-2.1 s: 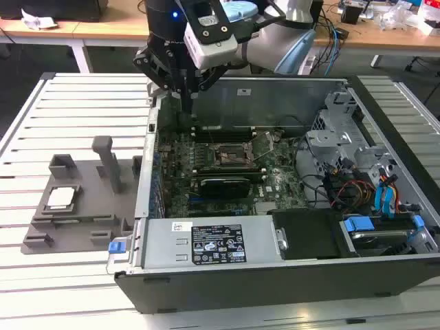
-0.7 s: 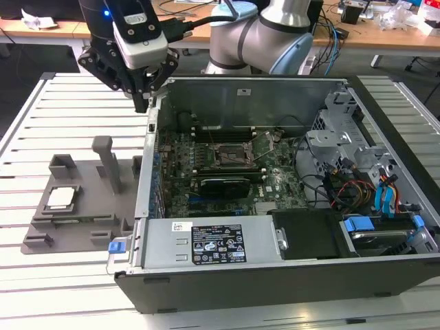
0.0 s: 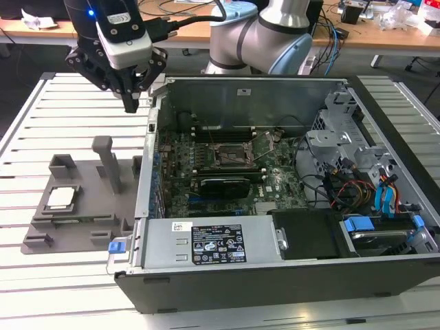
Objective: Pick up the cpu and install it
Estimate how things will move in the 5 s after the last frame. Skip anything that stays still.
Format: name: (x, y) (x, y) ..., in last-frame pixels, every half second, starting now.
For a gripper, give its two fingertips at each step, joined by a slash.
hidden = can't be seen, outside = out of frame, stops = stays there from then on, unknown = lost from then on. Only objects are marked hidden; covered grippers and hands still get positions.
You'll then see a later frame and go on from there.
gripper: (134, 110)/(134, 110) (127, 110)/(126, 110) (120, 110)/(120, 110) (112, 110)/(112, 110) (108, 110)/(107, 110) (103, 110)/(103, 110) (98, 110)/(98, 110) (96, 110)/(95, 110) (92, 110)/(92, 110) (89, 110)/(88, 110) (87, 110)/(87, 110)

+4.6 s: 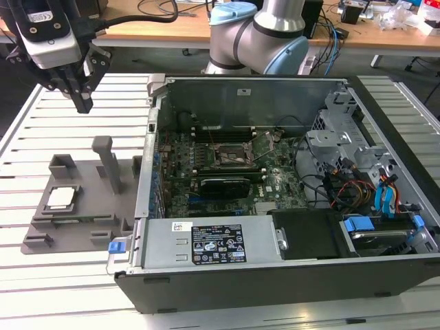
gripper: (88, 110)/(88, 110) (87, 110)/(87, 110) (86, 110)/(85, 110) (83, 110)/(83, 110) (76, 110)/(76, 110) (71, 110)/(71, 110) (66, 111)/(65, 111) (58, 111)/(57, 111) (53, 111)/(53, 111) (49, 111)/(48, 111) (42, 111)/(41, 111)

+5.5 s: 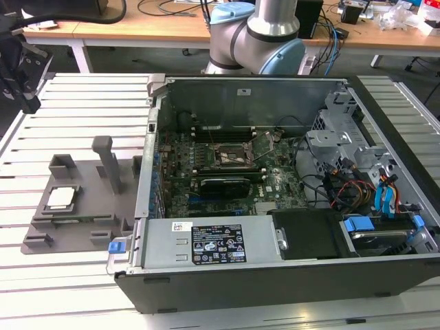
gripper: (36, 111)/(35, 111) (35, 111)/(34, 111) (35, 111)/(34, 111) (34, 111)/(34, 111) (44, 111)/(24, 110) (49, 110)/(18, 109) (49, 112)/(19, 111) (50, 113)/(20, 112) (51, 115)/(21, 114) (52, 117)/(22, 116) (53, 119)/(24, 118)

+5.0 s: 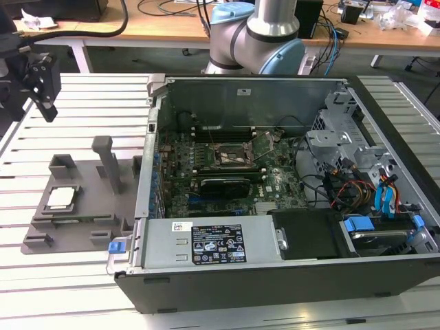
gripper: (53, 119)/(24, 118) (54, 121)/(25, 120) (55, 123)/(26, 122) (56, 124)/(27, 124) (57, 126)/(28, 125) (57, 127)/(29, 126) (58, 128)/(29, 128) (59, 130)/(31, 129) (59, 131)/(31, 131) stops

